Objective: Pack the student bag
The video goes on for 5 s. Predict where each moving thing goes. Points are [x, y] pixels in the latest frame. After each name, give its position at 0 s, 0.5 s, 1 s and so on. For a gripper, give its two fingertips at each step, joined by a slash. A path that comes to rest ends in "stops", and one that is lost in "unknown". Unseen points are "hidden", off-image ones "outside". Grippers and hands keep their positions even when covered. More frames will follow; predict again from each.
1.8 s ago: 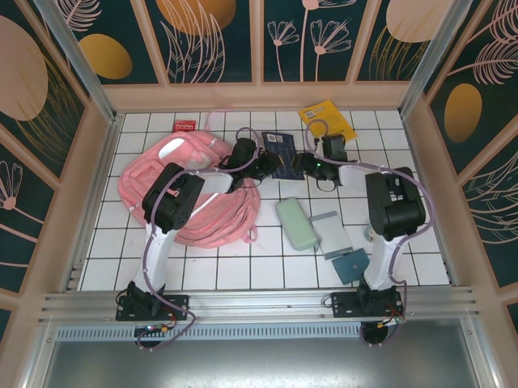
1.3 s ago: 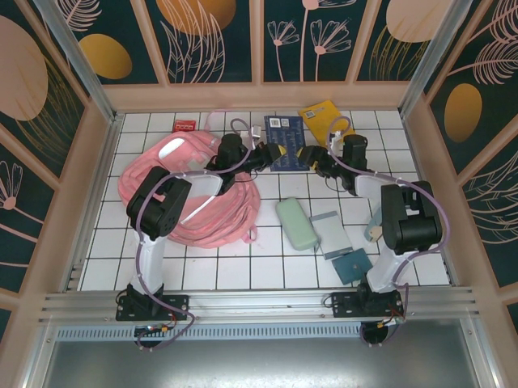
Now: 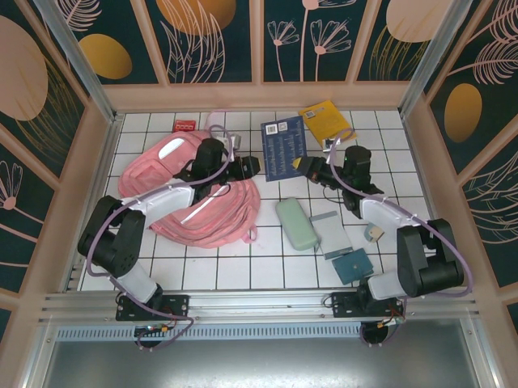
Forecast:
dark blue book: [285, 149] [287, 150] [289, 151] [284, 158] [276, 168] [258, 184] hidden hidden hidden hidden hidden
pink backpack: [191, 188] [191, 188] [191, 188] [192, 187] [195, 186] [201, 181] stops
robot's left gripper: [250, 165]/[260, 163] [232, 183]/[243, 183] [230, 216]/[241, 220] [232, 223]/[233, 223] [233, 186]/[233, 186] [234, 160]/[235, 160] [237, 159]/[238, 159] [236, 156]/[237, 156] [236, 155]/[236, 155] [235, 154]/[236, 154] [235, 162]/[236, 162]
robot's right gripper: [295, 162]/[296, 163] [297, 165]/[298, 165] [298, 167]/[299, 167] [299, 168]/[300, 169] [287, 184]/[288, 185] [261, 199]/[262, 199] [226, 180]/[227, 182] [207, 173]/[214, 180] [214, 181]/[222, 187] [209, 184]/[215, 188] [239, 185]/[250, 190]

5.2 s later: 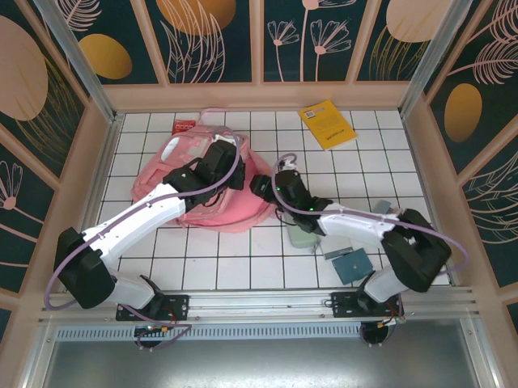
yellow book: [327, 124] [327, 124] [327, 124] [327, 124] [324, 125] [318, 127] [312, 129] [312, 129] [308, 135] [306, 158] [305, 158]
robot's left gripper: [235, 167]/[236, 168] [237, 163]/[263, 164] [261, 157]/[287, 156] [266, 159]/[291, 158] [267, 160]/[292, 158] [267, 159]/[289, 157] [280, 139]/[296, 135] [286, 141]/[301, 138] [284, 148]/[296, 146] [283, 175]/[298, 173] [285, 157]/[301, 156]
robot's right gripper: [255, 180]/[268, 184] [315, 151]/[331, 161] [339, 131]/[359, 146] [344, 120]/[361, 135] [339, 113]/[354, 126] [318, 133]/[331, 142] [316, 137]/[327, 144] [316, 138]/[326, 144] [320, 147]/[324, 150] [320, 168]/[325, 170] [319, 160]/[326, 163]

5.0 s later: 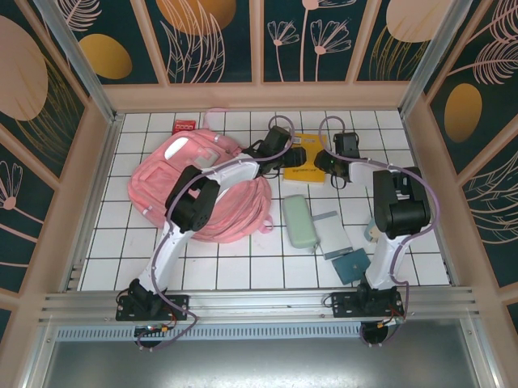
robot's left gripper: [285, 157]/[301, 155] [281, 163]/[296, 162] [286, 164]/[297, 161] [291, 165]/[301, 161] [293, 161]/[301, 157] [296, 156]/[303, 153] [288, 162]/[297, 159] stops

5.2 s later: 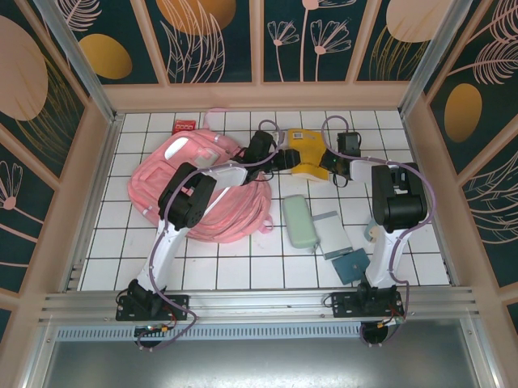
yellow book: [308, 154] [311, 146] [303, 152] [303, 146] [307, 142] [311, 142] [312, 144] [312, 151] [309, 156] [309, 159] [303, 162]
robot's left gripper: [291, 160]/[300, 158] [307, 156]/[313, 151] [296, 166]/[302, 163] [296, 169]/[298, 168] [298, 159]/[300, 158] [301, 162]/[302, 161] [298, 162]/[299, 160] [269, 156]/[280, 156] [247, 191]/[259, 194] [245, 212]/[254, 217] [246, 202]/[246, 202]
robot's right gripper: [324, 160]/[325, 161] [318, 161]/[320, 162] [315, 161]/[318, 163] [316, 161]/[326, 167] [316, 149]/[325, 157] [317, 143]/[322, 152] [317, 149]/[318, 150] [321, 156]/[322, 157] [315, 162]/[316, 163] [315, 164]/[317, 166] [310, 166]/[312, 167]

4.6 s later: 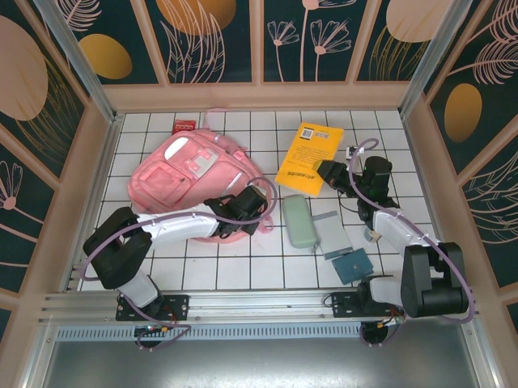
yellow book: [309, 159] [301, 162] [299, 165] [297, 167] [281, 175] [243, 179] [220, 172] hidden hidden hidden hidden
pink backpack: [200, 187] [201, 183] [202, 183] [204, 183] [207, 182] [210, 180] stops
robot's left gripper: [246, 213]/[252, 217] [247, 195]/[248, 195] [253, 194]/[254, 195] [254, 198]/[255, 198] [248, 166]/[248, 166] [244, 157]/[244, 157] [241, 155]/[242, 155] stops
robot's right gripper: [315, 165]/[317, 166] [307, 167]/[308, 168] [304, 169]/[306, 170] [304, 170]/[305, 171] [289, 180]/[291, 181] [247, 185]/[249, 187] [217, 175]/[219, 176] [217, 172]/[230, 181] [247, 178]/[268, 184] [279, 198]/[307, 201] [290, 221]/[318, 222]

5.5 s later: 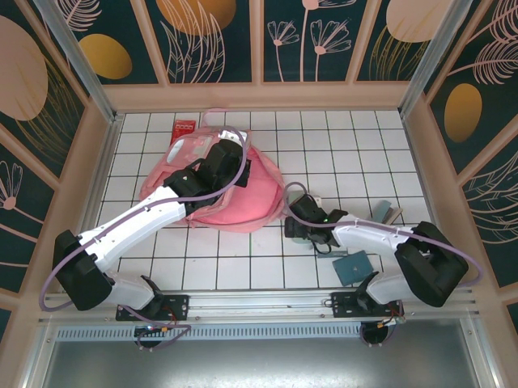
mint green pencil case: [301, 217] [281, 204] [261, 191] [245, 180] stops
white and grey calculator: [331, 235] [331, 235] [331, 235] [331, 235] [331, 235] [331, 235] [331, 235] [331, 235] [324, 233] [320, 232] [320, 231]
robot's right gripper: [292, 227]/[316, 228] [291, 213]/[312, 214] [252, 196]/[272, 198] [233, 184]/[251, 190] [229, 183]/[253, 192] [256, 182]/[282, 190] [317, 202]/[342, 215] [324, 220]/[348, 234] [309, 234]/[336, 242] [308, 228]/[334, 241] [310, 223]/[333, 240]

